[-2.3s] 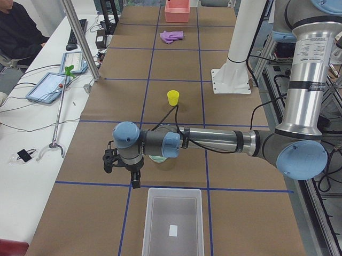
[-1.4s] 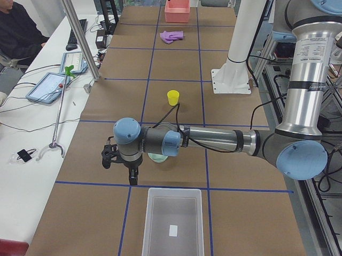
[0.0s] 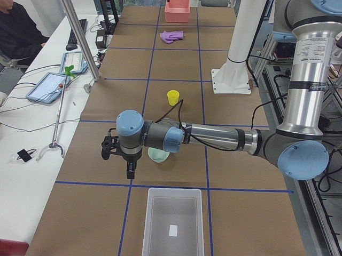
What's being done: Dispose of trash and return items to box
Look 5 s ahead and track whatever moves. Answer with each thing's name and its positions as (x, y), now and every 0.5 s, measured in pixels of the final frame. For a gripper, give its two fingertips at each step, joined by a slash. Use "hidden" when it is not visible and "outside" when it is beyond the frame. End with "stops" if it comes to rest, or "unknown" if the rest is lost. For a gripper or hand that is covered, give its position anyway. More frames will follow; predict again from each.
yellow cup: (173, 98) (173, 98) (173, 98) (173, 98) (173, 98) (173, 98) (172, 96) (169, 92) (165, 87) (161, 84) (157, 87)
robot's left gripper: (132, 176)/(134, 157) (133, 161)/(134, 143) (141, 150)/(141, 133) (155, 125)/(152, 110) (168, 108)/(165, 96) (174, 105)/(172, 93) (174, 105)/(172, 95) (172, 103)/(171, 100) (173, 93)/(173, 93) (163, 88)/(163, 88) (158, 91)/(157, 91)
robot's right gripper: (169, 3)/outside (169, 3)/outside (169, 4)/(170, 0) (169, 4)/(170, 1) (169, 6)/(170, 2) (169, 7)/(170, 4) (169, 7)/(170, 4) (169, 7)/(170, 4) (170, 13)/(170, 9) (173, 26)/(172, 22) (173, 33)/(171, 29)

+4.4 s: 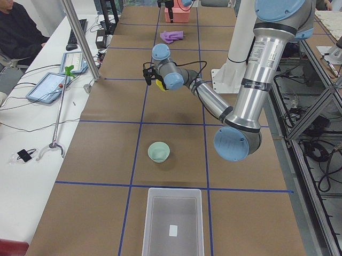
yellow cup: (162, 83) (158, 86) (153, 89) (150, 92) (147, 97) (145, 101) hidden hidden hidden hidden (176, 215)
purple cloth: (172, 36) (172, 36) (172, 36) (171, 36) (169, 37) (168, 37) (166, 31) (165, 19) (166, 10) (170, 5) (172, 3)
robot's left gripper: (165, 88)/(165, 88) (158, 91)/(158, 90) (155, 94)/(155, 93) (154, 95)/(154, 94) (154, 95)/(154, 95) (151, 98)/(151, 97) (142, 127)/(142, 126) (142, 180)/(142, 179) (161, 216)/(160, 215) (167, 211)/(167, 211) (170, 207)/(170, 203)
robot's right gripper: (172, 24)/(171, 19) (173, 32)/(171, 27) (172, 37)/(170, 32) (172, 39)/(170, 34) (172, 38)/(171, 36) (167, 34)/(167, 34) (165, 25)/(165, 25) (164, 12)/(164, 12) (165, 2)/(165, 2) outside outside

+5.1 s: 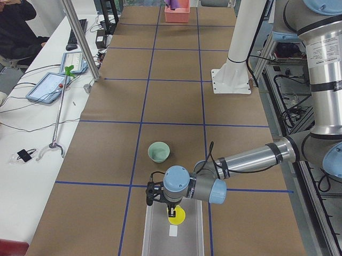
yellow cup: (176, 215) (177, 219) (177, 223) (177, 225) stops
pale green bowl: (159, 152) (159, 152) (159, 152) (159, 152) (159, 152) (159, 152) (159, 152) (159, 152) (159, 153) (160, 164) (161, 176)
purple cloth: (173, 3) (176, 2) (179, 1) (181, 2) (180, 5) (178, 9) stops
robot's left gripper: (170, 209)/(171, 201) (163, 203)/(166, 183) (145, 172)/(147, 153) (142, 158)/(142, 141) (144, 161)/(144, 144) (146, 166)/(146, 150) (155, 170)/(154, 154) (161, 169)/(159, 154) (161, 163)/(161, 157) (163, 154)/(163, 154) (157, 166)/(157, 166)

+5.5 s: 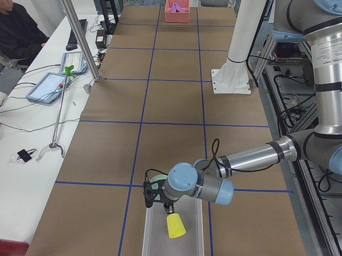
yellow cup: (176, 226) hidden hidden hidden hidden hidden (173, 202) stops
pale green bowl: (162, 187) (167, 206) (172, 224) (177, 242) (177, 240) (177, 237) stops
robot's left gripper: (164, 203)/(164, 203) (176, 234)/(176, 233) (176, 248)/(176, 246) (166, 251)/(165, 231) (152, 237)/(153, 211) (134, 210)/(139, 188) (132, 172)/(136, 153) (139, 172)/(142, 154) (143, 177)/(145, 159) stops

